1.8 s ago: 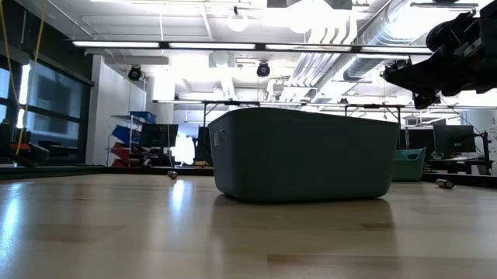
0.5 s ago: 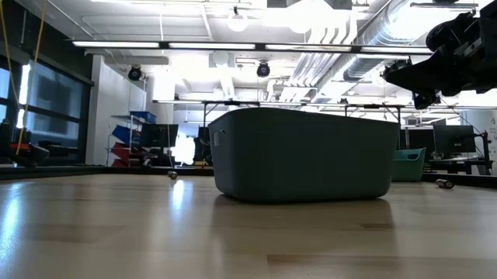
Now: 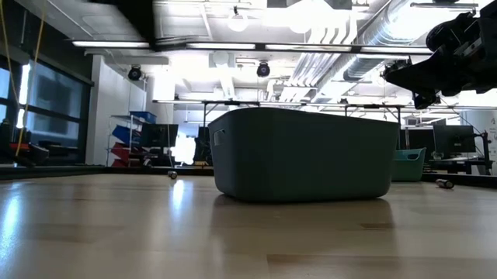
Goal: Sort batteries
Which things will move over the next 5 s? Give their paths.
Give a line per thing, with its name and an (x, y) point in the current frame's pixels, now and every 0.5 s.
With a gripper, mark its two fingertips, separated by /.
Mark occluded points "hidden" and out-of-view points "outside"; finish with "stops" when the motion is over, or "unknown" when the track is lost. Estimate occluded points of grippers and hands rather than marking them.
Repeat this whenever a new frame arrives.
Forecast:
robot's left gripper: (163, 54)/(165, 53) (270, 122)/(272, 121) (267, 177)/(267, 179) (248, 103)/(253, 104) outside outside outside outside outside outside outside

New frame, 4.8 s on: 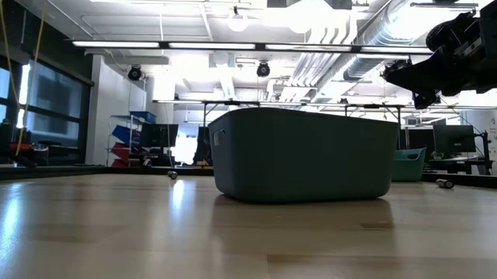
black and copper battery: hidden hidden hidden hidden hidden (37, 215) (199, 236) (438, 245) hidden hidden hidden
robot's left gripper: outside outside outside outside outside (163, 28)/(163, 28) (184, 64)/(135, 50) (382, 107)/(316, 127) (340, 120)/(335, 119) (268, 70)/(268, 67) (268, 69)/(269, 67)
robot's right gripper: (386, 79)/(386, 79) (386, 79)/(386, 79) (386, 79)/(386, 79) (386, 79)/(386, 79) (386, 79)/(386, 79) (386, 79)/(386, 79) (386, 79)/(386, 79) (386, 79)/(386, 79) (386, 79)/(386, 79) (384, 72)/(384, 72) (399, 17)/(399, 17)

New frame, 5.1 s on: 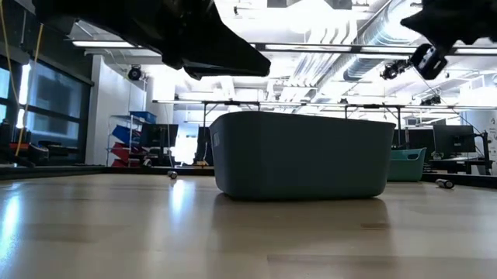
robot's left gripper: (268, 69)/(269, 67) (268, 70)/(269, 68) (268, 71)/(269, 69) (267, 72)/(268, 70) (265, 76)/(266, 74) (265, 76)/(266, 74) (265, 75)/(266, 73) (263, 70)/(264, 67) (265, 65)/(266, 63) (271, 49)/(272, 47) (271, 50)/(272, 47)
robot's right gripper: (401, 27)/(401, 27) outside outside outside outside outside outside (403, 37)/(401, 38) (362, 120)/(363, 121) (353, 165)/(354, 165) (350, 175)/(356, 176)

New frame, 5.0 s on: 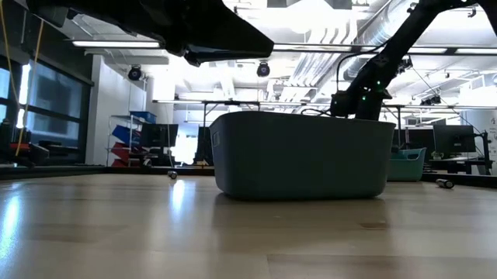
robot's left gripper: (271, 50)/(272, 47) (271, 49)/(272, 47) (271, 51)/(273, 49) (261, 61)/(264, 60) (202, 64)/(204, 63) (185, 75)/(187, 74) (185, 73)/(188, 72) (185, 71)/(187, 69) (185, 67)/(188, 65) stops
robot's right gripper: (350, 175)/(356, 176) (348, 150)/(359, 153) (341, 86)/(349, 89) (327, 83)/(332, 87) (286, 136)/(298, 138) (296, 175)/(304, 175) (301, 178)/(301, 178) (312, 114)/(313, 114) (354, 158)/(355, 158) (359, 175)/(360, 175) (353, 165)/(364, 167)

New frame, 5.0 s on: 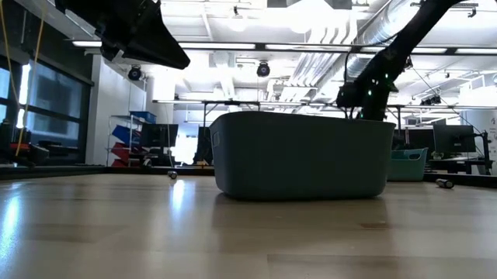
robot's left gripper: (186, 65)/(189, 63) (187, 62)/(190, 61) (190, 60)/(192, 59) (193, 61)/(196, 59) (193, 61)/(196, 59) (195, 60)/(197, 58) stops
robot's right gripper: (353, 165)/(364, 167) (305, 108)/(313, 112) (282, 158)/(289, 161) (281, 175)/(288, 177) (277, 165)/(284, 168) (286, 171)/(295, 171) (287, 179)/(293, 179) (294, 160)/(295, 160) (343, 110)/(344, 110) (386, 143)/(387, 143) (387, 155)/(389, 155)

